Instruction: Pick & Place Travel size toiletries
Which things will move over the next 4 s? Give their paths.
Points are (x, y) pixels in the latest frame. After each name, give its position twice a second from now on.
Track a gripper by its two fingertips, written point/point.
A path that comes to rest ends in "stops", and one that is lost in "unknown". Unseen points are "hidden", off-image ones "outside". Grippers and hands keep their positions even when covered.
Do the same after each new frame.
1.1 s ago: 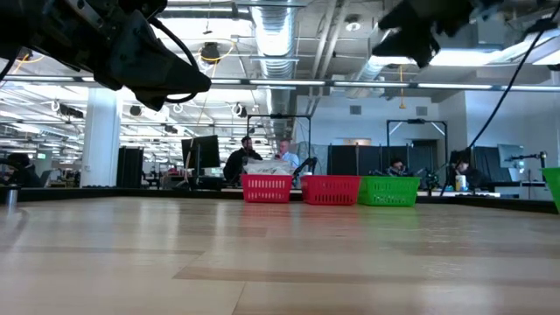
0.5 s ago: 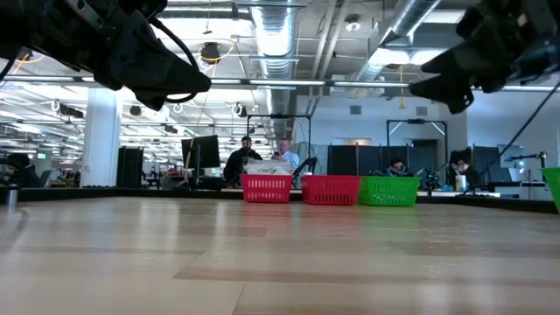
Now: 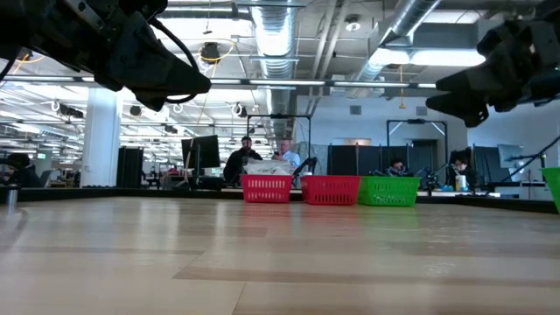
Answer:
robot's left gripper: (209, 85)/(209, 85) (202, 16)/(202, 16) (174, 5)/(174, 4) outside (97, 25)/(97, 25) (116, 69)/(116, 69) (117, 91)/(116, 91) stops

